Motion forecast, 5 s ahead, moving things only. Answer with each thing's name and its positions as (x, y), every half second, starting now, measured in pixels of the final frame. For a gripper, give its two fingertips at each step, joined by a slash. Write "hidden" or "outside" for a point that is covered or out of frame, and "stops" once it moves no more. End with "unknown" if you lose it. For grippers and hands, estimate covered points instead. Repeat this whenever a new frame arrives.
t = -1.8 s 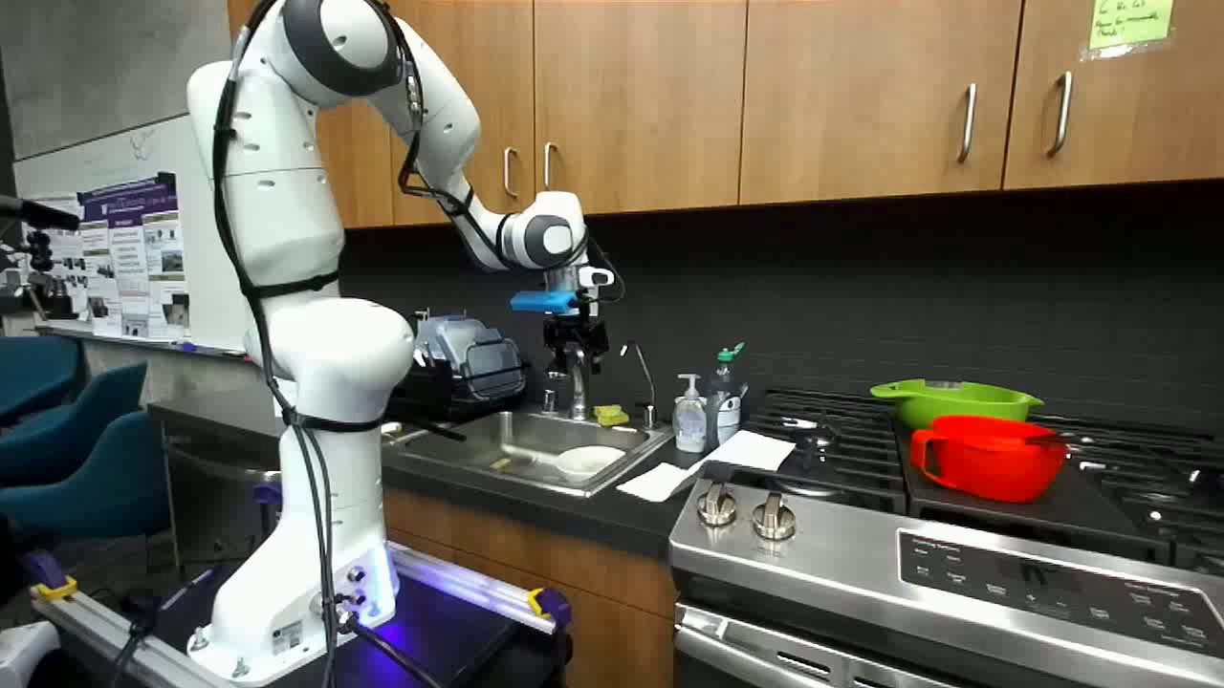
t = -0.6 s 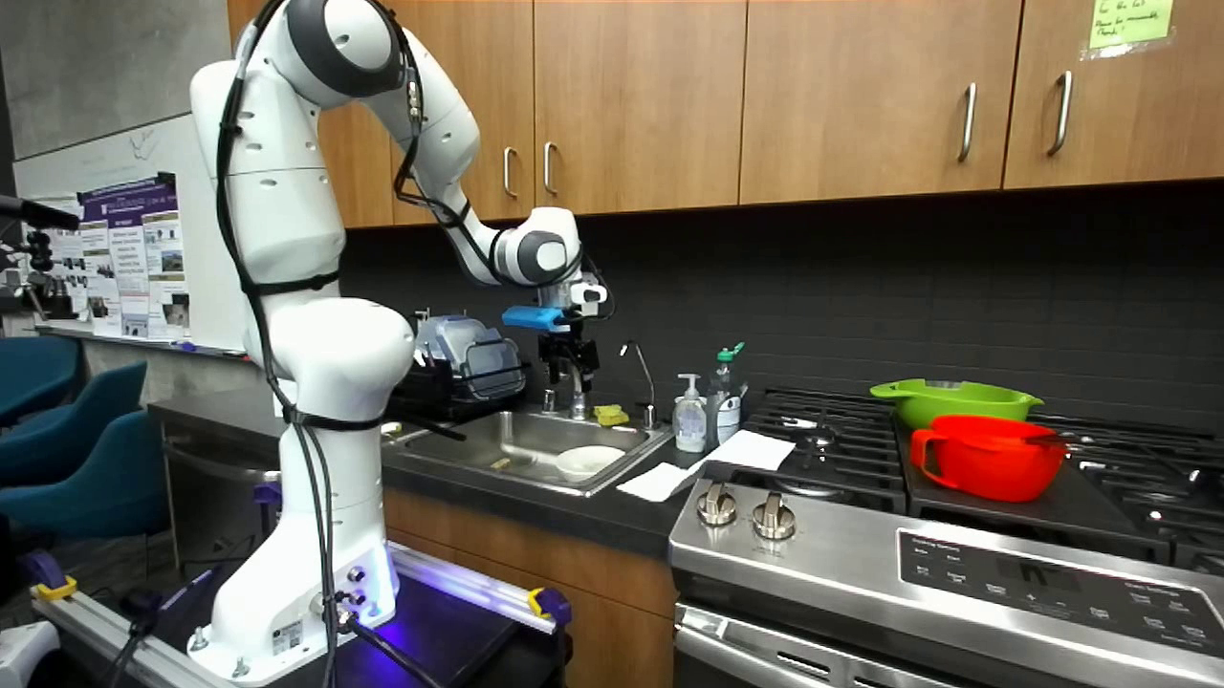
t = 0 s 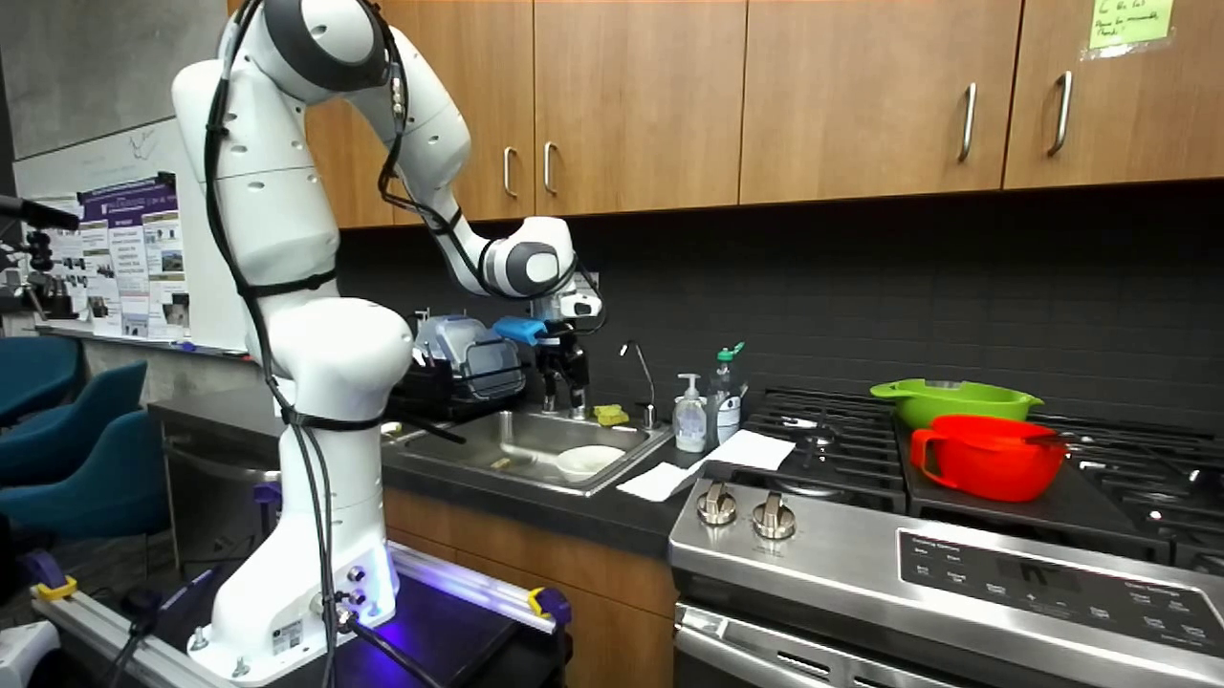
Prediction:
gripper: (577, 405)/(553, 395) (569, 414)/(548, 402) (561, 412)/(544, 399) (533, 426)/(524, 410) (481, 433)/(473, 422) (481, 433)/(473, 422) (482, 432)/(473, 422) (464, 433)/(457, 425) (454, 436)/(450, 428) (447, 441)/(448, 429) (453, 431)/(461, 420)

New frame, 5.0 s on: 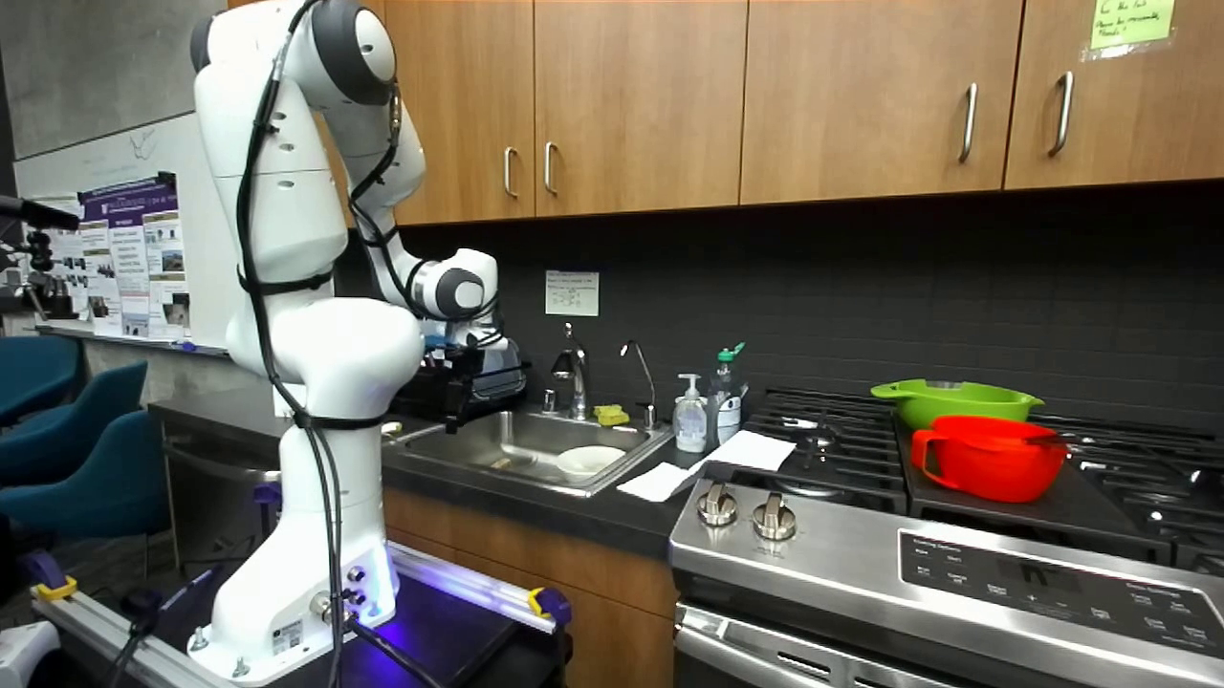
gripper: (453, 431)/(461, 420) (466, 429)/(480, 417) (459, 425)/(481, 412) (437, 429)/(460, 419) (442, 428)/(466, 419) (463, 428)/(490, 419) (480, 427)/(509, 419) (496, 432)/(528, 424) (520, 436)/(551, 428) (562, 436)/(586, 425) (560, 440)/(568, 431)

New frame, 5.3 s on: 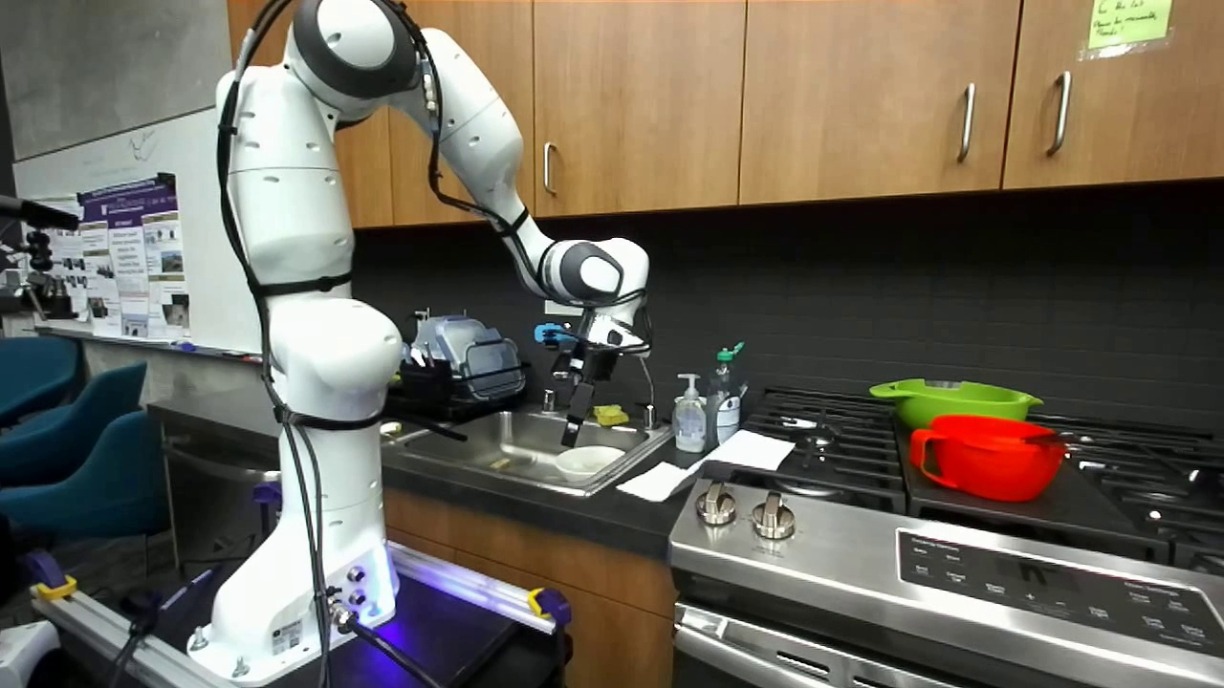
gripper: (568, 444)/(570, 438) (594, 443)/(587, 436) (618, 451)/(605, 444) (640, 454)/(620, 449) (650, 460)/(626, 454) (657, 466)/(631, 458) (659, 473)/(632, 463) (662, 481)/(634, 470) stops

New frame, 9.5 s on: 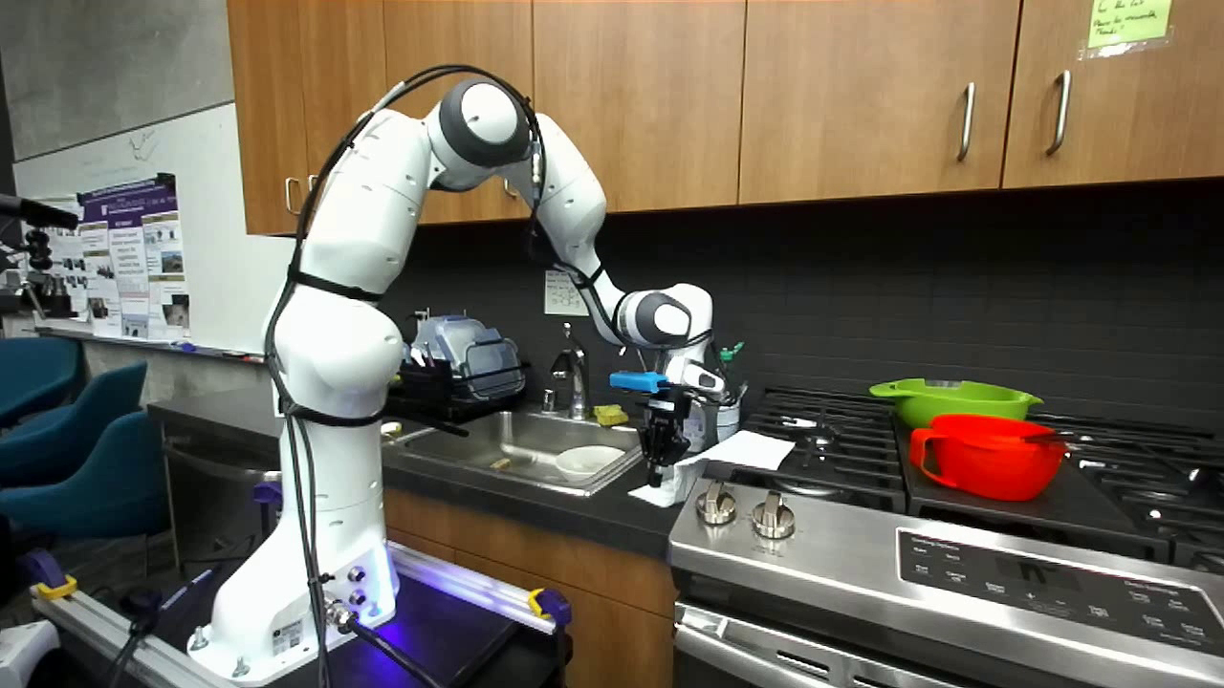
white paper towel: (708, 464) (705, 461) (702, 458) (699, 453) (689, 445) (661, 442) (638, 452) (645, 470) stops
gripper: (655, 484)/(654, 484) (653, 483)/(652, 483) (645, 464)/(644, 464) (641, 446)/(641, 446) (628, 428)/(628, 428) (612, 408)/(612, 408) (607, 389)/(606, 389) (604, 376)/(604, 376) (600, 366)/(600, 367) (609, 376)/(607, 376) (610, 377)/(604, 377)

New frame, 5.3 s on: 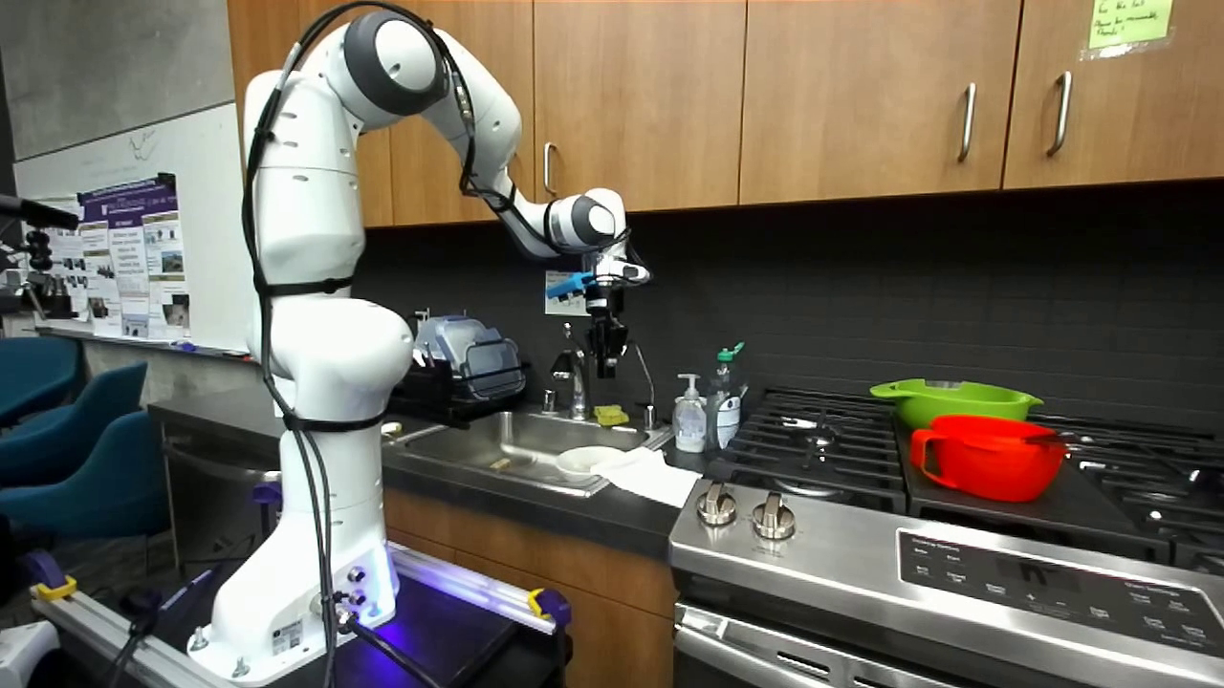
gripper: (610, 377)/(604, 377) (611, 377)/(604, 377) (616, 384)/(598, 384) (624, 400)/(601, 399) (632, 416)/(608, 412) (635, 429)/(611, 421) (638, 432)/(614, 424) (632, 447)/(610, 435) (633, 452)/(611, 440) stops

